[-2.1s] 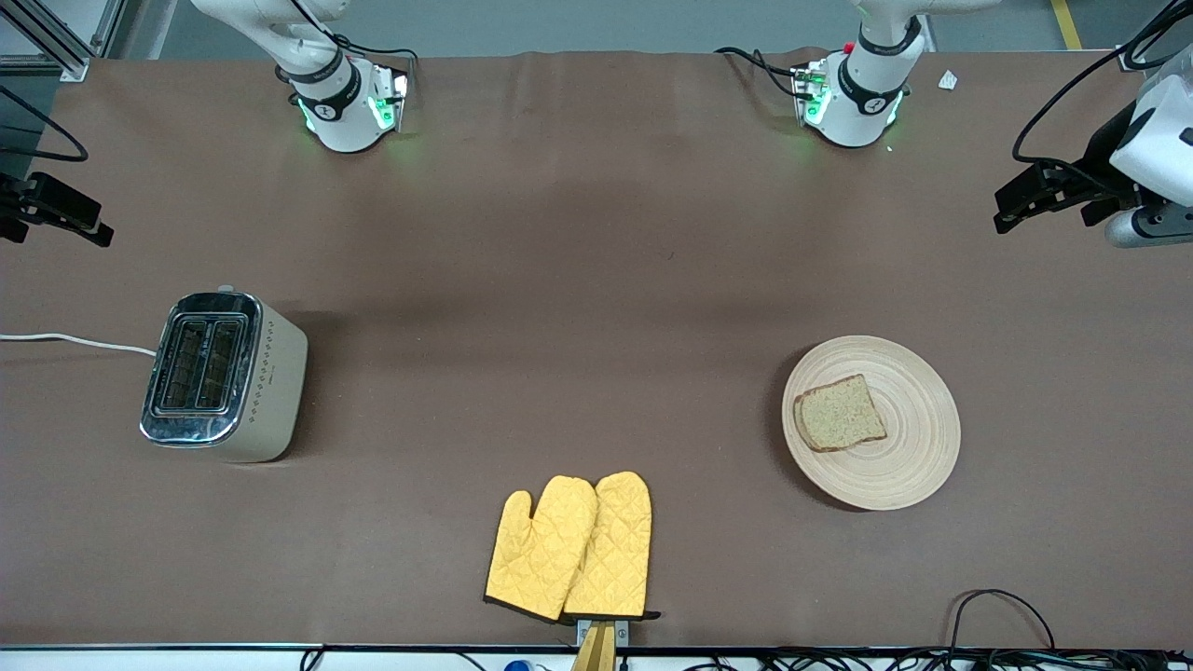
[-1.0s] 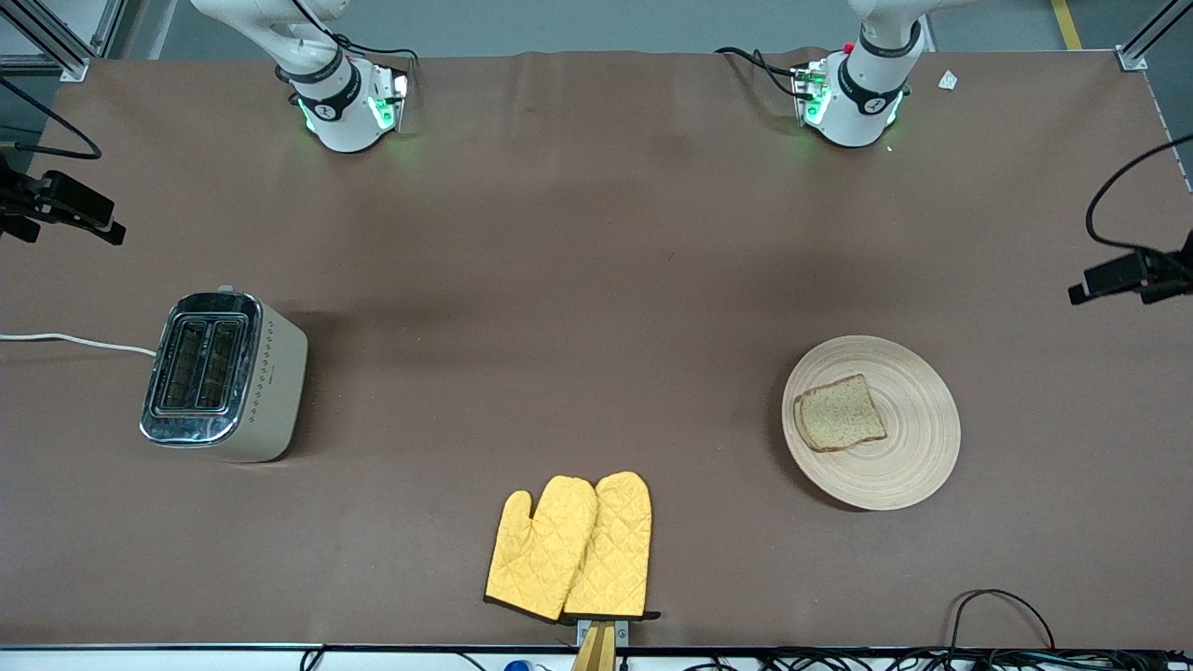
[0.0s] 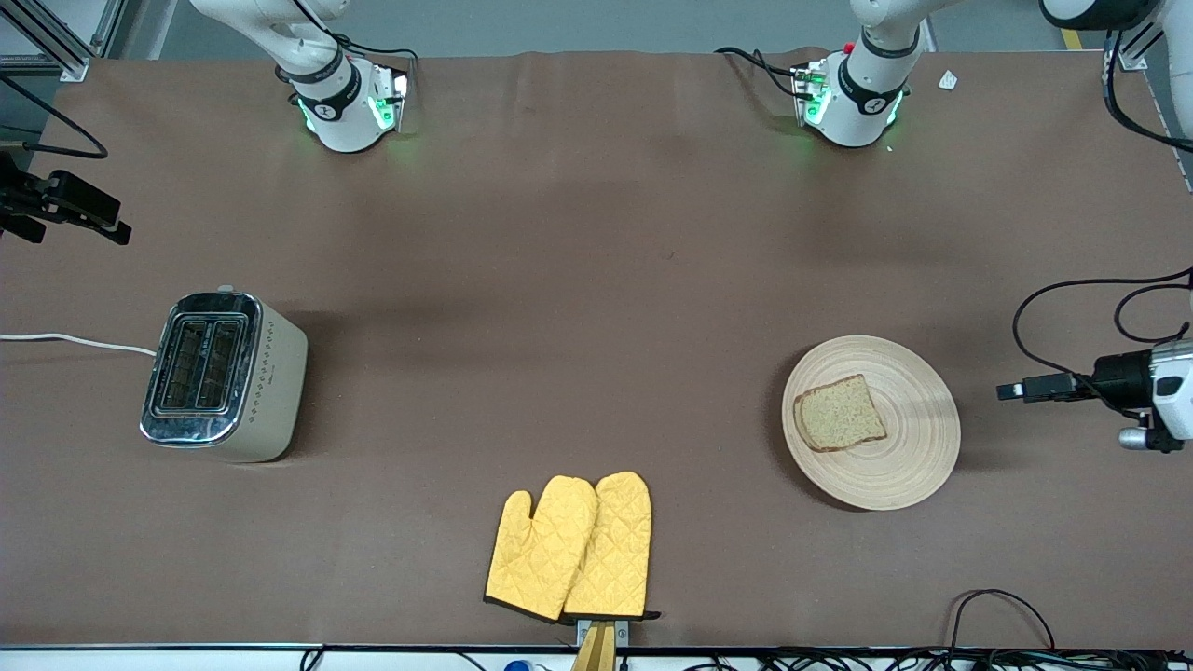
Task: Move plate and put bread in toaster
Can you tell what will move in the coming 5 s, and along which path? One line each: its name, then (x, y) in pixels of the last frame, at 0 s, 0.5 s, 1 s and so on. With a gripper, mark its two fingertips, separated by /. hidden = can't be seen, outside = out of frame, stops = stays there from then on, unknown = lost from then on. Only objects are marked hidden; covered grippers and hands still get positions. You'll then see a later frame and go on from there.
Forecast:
round wooden plate: (871, 421) (871, 421) (871, 421) (871, 422) (871, 423) (860, 419) (784, 394) (674, 375) (590, 375) (557, 374) (555, 373)
slice of bread: (839, 414) (839, 414) (839, 414) (838, 414) (837, 414) (826, 411) (751, 383) (645, 363) (563, 364) (529, 365) (528, 363)
robot's left gripper: (1001, 394)/(1025, 396) (956, 407)/(970, 411) (950, 411)/(962, 414) (945, 413)/(950, 414) (944, 415)/(946, 415) (941, 408)/(942, 409) (870, 398)/(870, 400) (746, 382)/(748, 384) (659, 383)/(661, 385) (628, 371)/(631, 373) (654, 388)/(672, 397)
robot's right gripper: (47, 236)/(126, 238) (47, 236)/(126, 238) (47, 236)/(126, 238) (46, 236)/(125, 238) (55, 230)/(133, 231) (117, 249)/(191, 248) (196, 288)/(259, 287) (237, 329)/(297, 328) (264, 341)/(322, 342) (335, 335)/(389, 341) (399, 324)/(452, 328)

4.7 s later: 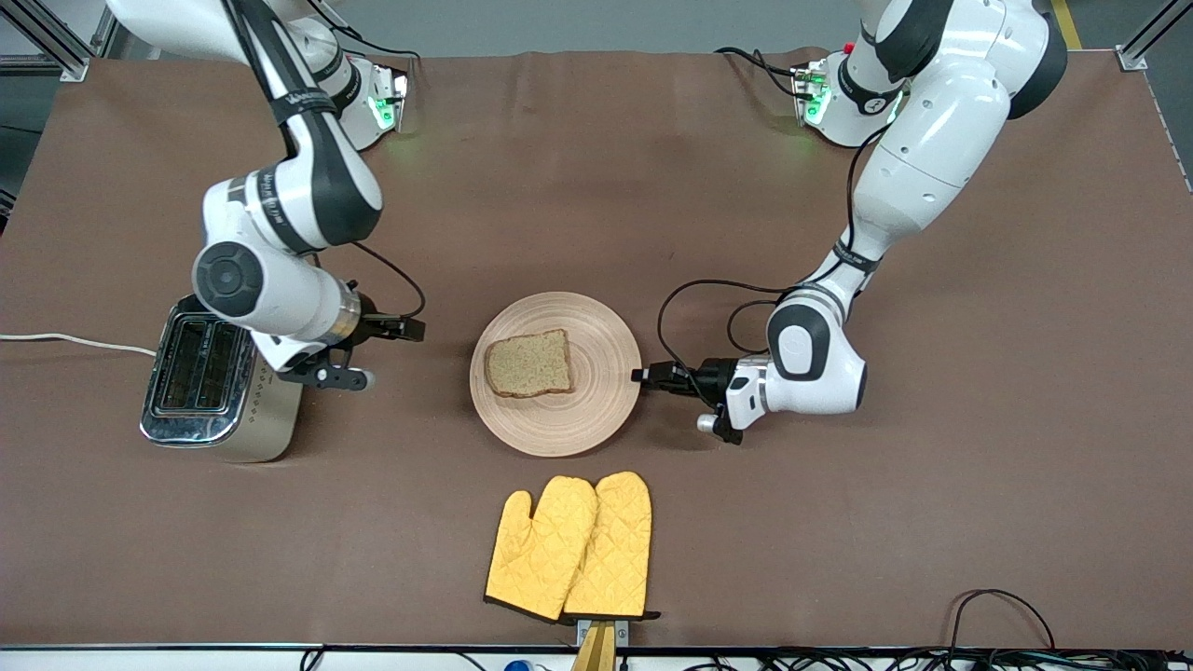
slice of bread: (528, 363) (528, 363) (528, 363) (528, 363) (528, 363) (528, 363) (529, 363) (529, 363) (527, 357) (489, 351) (451, 349)
robot's left gripper: (631, 375)/(640, 380) (689, 397)/(717, 409) (762, 400)/(810, 409) (864, 345)/(931, 346) (955, 285)/(1032, 279) (996, 260)/(1075, 251) (1002, 235)/(1085, 226) (989, 210)/(1072, 200) stops
robot's right gripper: (363, 328)/(416, 334) (428, 331)/(480, 336) (455, 340)/(489, 344) (478, 342)/(506, 346) (480, 346)/(502, 350) (484, 349)/(504, 353) (488, 351)/(503, 354) (494, 352)/(499, 353) (495, 348)/(497, 348) (465, 332)/(467, 333) (379, 330)/(381, 331)

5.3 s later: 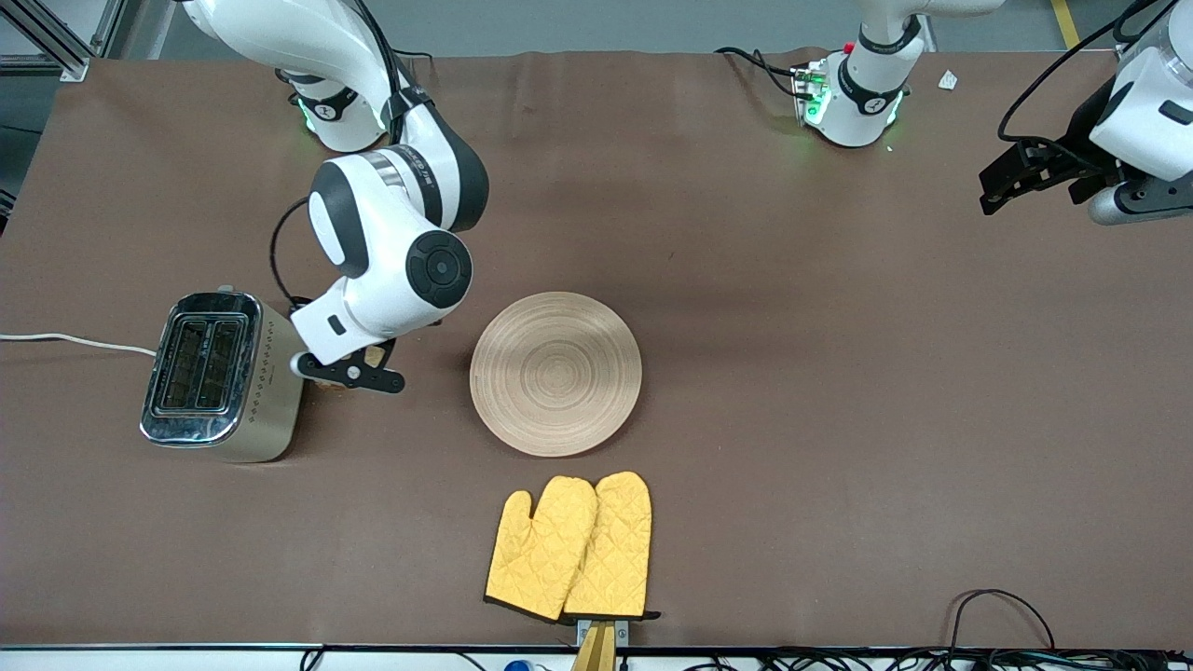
slice of bread: hidden (244, 359) (166, 353) (154, 359) (173, 366) (189, 374) (199, 375) stops
robot's right gripper: (316, 330)/(318, 331) (212, 335)/(213, 335) (133, 313)/(135, 314) (125, 322)/(127, 323) (149, 328)/(151, 328) (175, 341)/(177, 342) (190, 341)/(206, 350) (187, 333)/(250, 364) (122, 308)/(196, 339) (24, 264)/(102, 285) (25, 238)/(100, 251)

